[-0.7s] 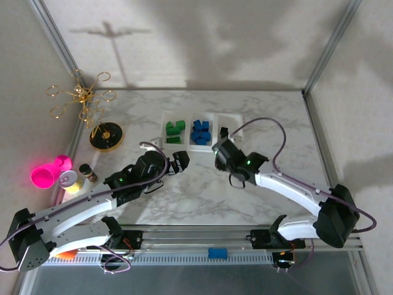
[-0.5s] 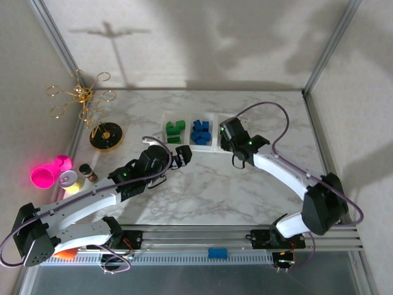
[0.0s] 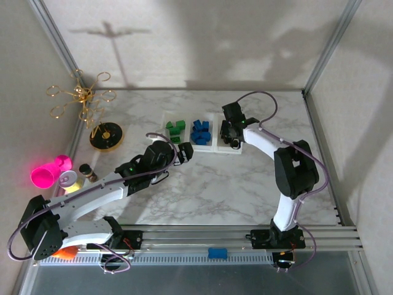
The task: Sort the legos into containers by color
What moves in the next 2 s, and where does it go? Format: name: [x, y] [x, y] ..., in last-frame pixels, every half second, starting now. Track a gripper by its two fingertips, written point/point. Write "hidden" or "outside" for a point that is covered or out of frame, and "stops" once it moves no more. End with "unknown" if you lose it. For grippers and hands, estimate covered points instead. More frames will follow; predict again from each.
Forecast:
robot's left gripper: [168, 149]/[188, 145] [165, 148]/[186, 143] [119, 144]/[142, 135] [97, 154]/[118, 143] [106, 146]/[127, 139]
robot's right gripper: [227, 129]/[233, 131] [223, 128]/[234, 130] [265, 124]/[287, 133] [270, 145]/[290, 151] [265, 140]/[286, 144]

